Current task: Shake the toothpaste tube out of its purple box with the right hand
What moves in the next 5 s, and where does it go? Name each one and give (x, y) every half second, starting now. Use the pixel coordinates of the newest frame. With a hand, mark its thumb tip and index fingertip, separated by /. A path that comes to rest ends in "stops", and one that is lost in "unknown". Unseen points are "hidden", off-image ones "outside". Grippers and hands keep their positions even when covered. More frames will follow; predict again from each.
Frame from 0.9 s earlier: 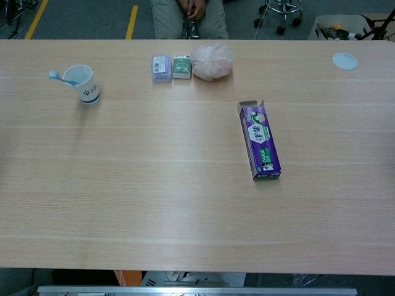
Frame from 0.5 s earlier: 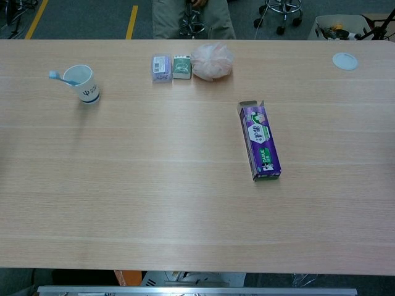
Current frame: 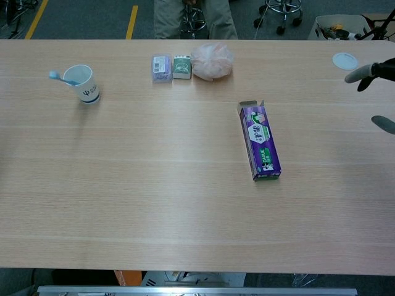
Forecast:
purple toothpaste box: (260, 141) (260, 141) (260, 141) (267, 134) (272, 130) (273, 130) (272, 129) (265, 127) (236, 101) (230, 105) (233, 102)
purple and white toothpaste tube: hidden hidden hidden hidden hidden hidden hidden hidden hidden (214, 118) (162, 157)
right robot hand: (373, 119)/(346, 80) (289, 156)/(251, 128) (267, 181)/(227, 162) (293, 167)/(258, 146) (311, 153)/(279, 124) (315, 144)/(281, 106) (307, 142)/(278, 107) (296, 133)/(273, 109) (270, 102)/(240, 79) (260, 95)/(231, 82) (265, 92)/(236, 78)

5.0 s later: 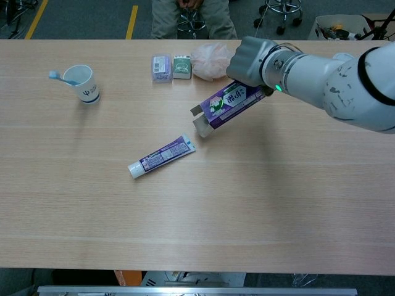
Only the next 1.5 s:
purple toothpaste box: (233, 102) (257, 110) (260, 118) (260, 121)
right robot hand: (265, 92)/(236, 78) (288, 113)/(260, 88) (298, 122)/(264, 90) (332, 107)/(305, 67)

